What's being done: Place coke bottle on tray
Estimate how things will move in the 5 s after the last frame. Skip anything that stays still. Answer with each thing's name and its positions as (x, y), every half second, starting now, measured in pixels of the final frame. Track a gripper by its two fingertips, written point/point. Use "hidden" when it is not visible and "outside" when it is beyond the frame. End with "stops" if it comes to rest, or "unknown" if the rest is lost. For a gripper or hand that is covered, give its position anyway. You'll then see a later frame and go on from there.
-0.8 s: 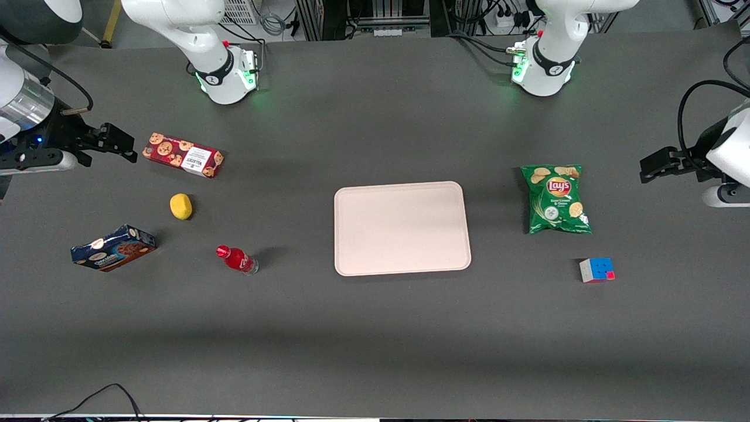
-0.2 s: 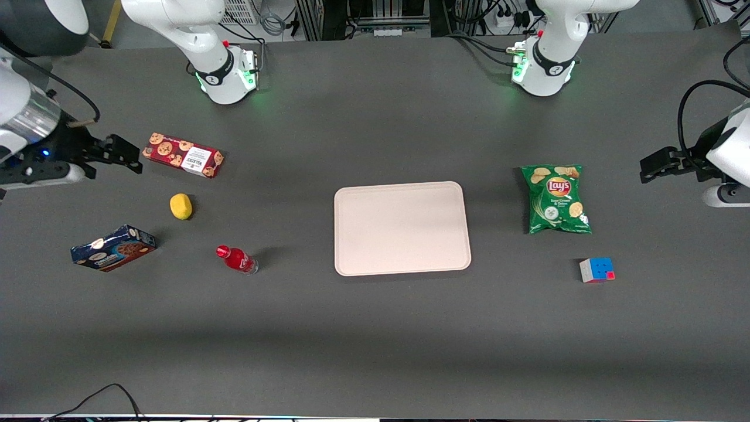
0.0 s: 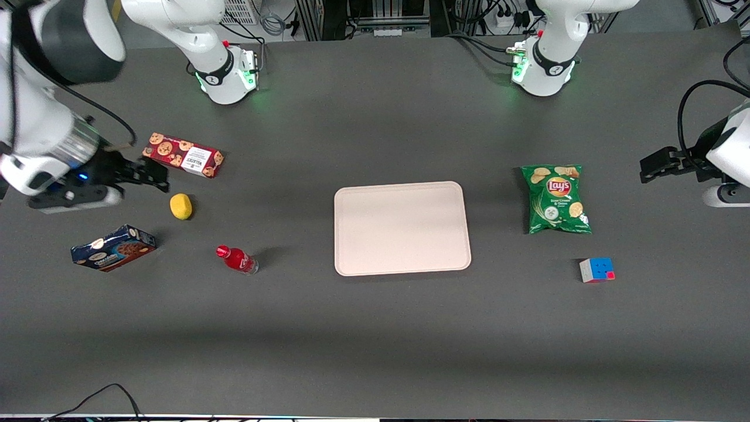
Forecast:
red coke bottle: (238, 259) (238, 259) (238, 259) (238, 259) (238, 259) (237, 256) (235, 241) (233, 227) (275, 211) (336, 206) (348, 226)
gripper: (127, 196)/(168, 190) (175, 235)/(213, 229) (194, 250)/(230, 243) (201, 255)/(236, 249) (207, 256)/(241, 250) (220, 255)/(236, 252) (220, 257)/(231, 254) (207, 226)/(220, 223) (240, 196)/(255, 193) (324, 192)/(338, 191) (341, 221)/(354, 220)

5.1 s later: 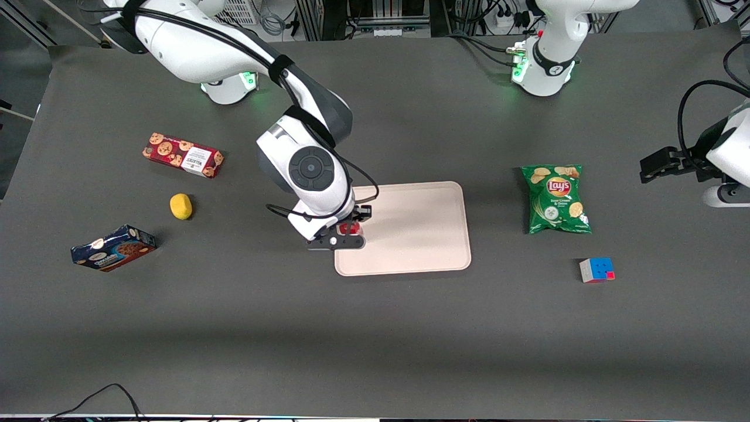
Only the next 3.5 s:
gripper: (342, 221)/(354, 221) (338, 223)/(350, 223) (340, 224)/(352, 225) (338, 225)/(358, 226) (329, 225)/(364, 227) (276, 237)/(317, 242) (158, 228)/(200, 228) (102, 194)/(141, 194)

